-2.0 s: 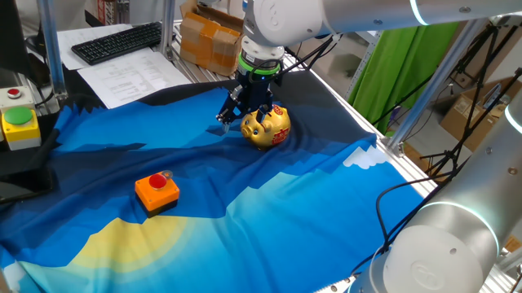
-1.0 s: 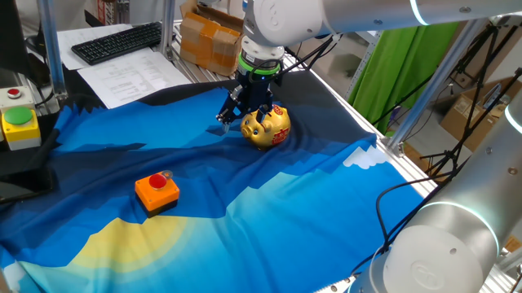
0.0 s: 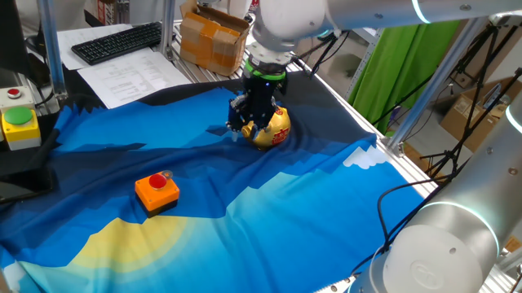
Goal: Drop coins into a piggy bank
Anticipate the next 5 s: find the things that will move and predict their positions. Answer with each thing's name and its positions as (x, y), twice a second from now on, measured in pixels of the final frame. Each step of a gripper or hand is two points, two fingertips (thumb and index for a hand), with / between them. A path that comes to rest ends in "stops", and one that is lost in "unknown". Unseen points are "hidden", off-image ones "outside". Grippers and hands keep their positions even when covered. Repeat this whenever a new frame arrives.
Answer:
gripper: (231, 139)/(252, 137) (236, 145)/(237, 145) (230, 150)/(230, 150) (224, 148)/(224, 148) (214, 144)/(214, 144) (208, 148)/(208, 148) (207, 151)/(207, 151) (198, 158)/(203, 160) (193, 160)/(200, 164) stops

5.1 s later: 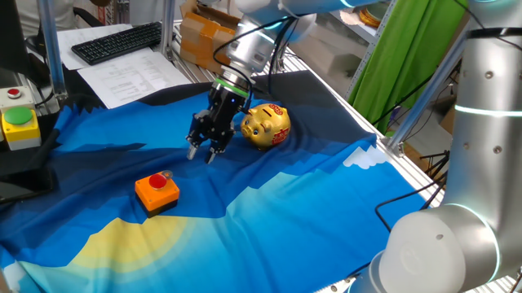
gripper: (189, 159)/(204, 164) (189, 157)/(205, 165) (180, 160)/(197, 170) (171, 165)/(188, 175) (169, 170)/(180, 177) (164, 172)/(174, 179) (163, 173)/(174, 180) (163, 173)/(174, 180) (163, 172)/(173, 180) stops

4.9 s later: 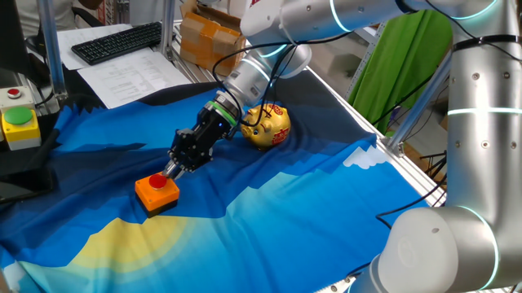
silver coin: (167, 175) (168, 171) (169, 165) (173, 157) (186, 140) (195, 130) (209, 125) (228, 122) (237, 120) (244, 115) (245, 114)
orange box with red button: (157, 195) (156, 194) (155, 193) (154, 193) (154, 193) (154, 193) (154, 193) (155, 196) (158, 203) (159, 205) (161, 207)
gripper: (165, 175)/(170, 179) (167, 176)/(168, 177) (167, 167)/(167, 167) (175, 155)/(175, 155) (188, 138)/(188, 138) (196, 126)/(196, 126) (213, 122)/(213, 122) (230, 121)/(231, 121) (240, 116)/(240, 115) (246, 112)/(246, 112) (246, 112)/(246, 112)

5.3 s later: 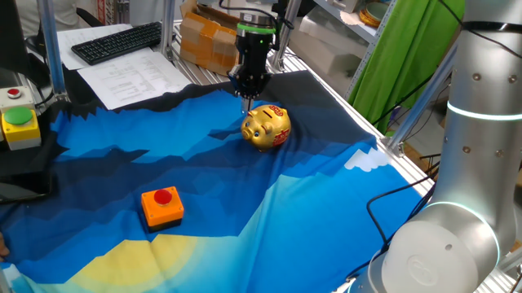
silver coin: (245, 113) (245, 113) (245, 113) (253, 111) (263, 109) (269, 109) (270, 111) (270, 112) stops
yellow box with green button: (21, 128) (21, 128) (21, 128) (21, 128) (21, 128) (18, 130) (12, 134) (15, 134) (20, 133) stops
human hand: (2, 260)/(8, 252) (2, 260)/(9, 252) outside outside (7, 181)/(22, 190) (9, 183)/(24, 192) (13, 184)/(27, 193) (15, 188)/(29, 197) (16, 192)/(28, 201) (16, 193)/(27, 202) (12, 193)/(21, 201)
gripper: (245, 111)/(245, 111) (244, 112)/(245, 112) (245, 111)/(246, 111) (251, 108)/(252, 108) (268, 107)/(268, 107) (270, 108)/(270, 107) (272, 110)/(272, 110) (270, 113)/(271, 112) (270, 115)/(270, 115) stops

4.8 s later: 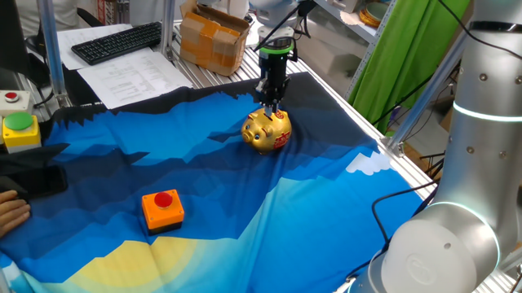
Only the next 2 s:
human hand: (16, 193)/(26, 202) (5, 193)/(12, 199) outside (97, 183)/(109, 173) outside
gripper: (269, 115)/(270, 114) (266, 116)/(273, 113) (261, 110)/(262, 110) (254, 114)/(254, 114) (252, 122)/(252, 122)

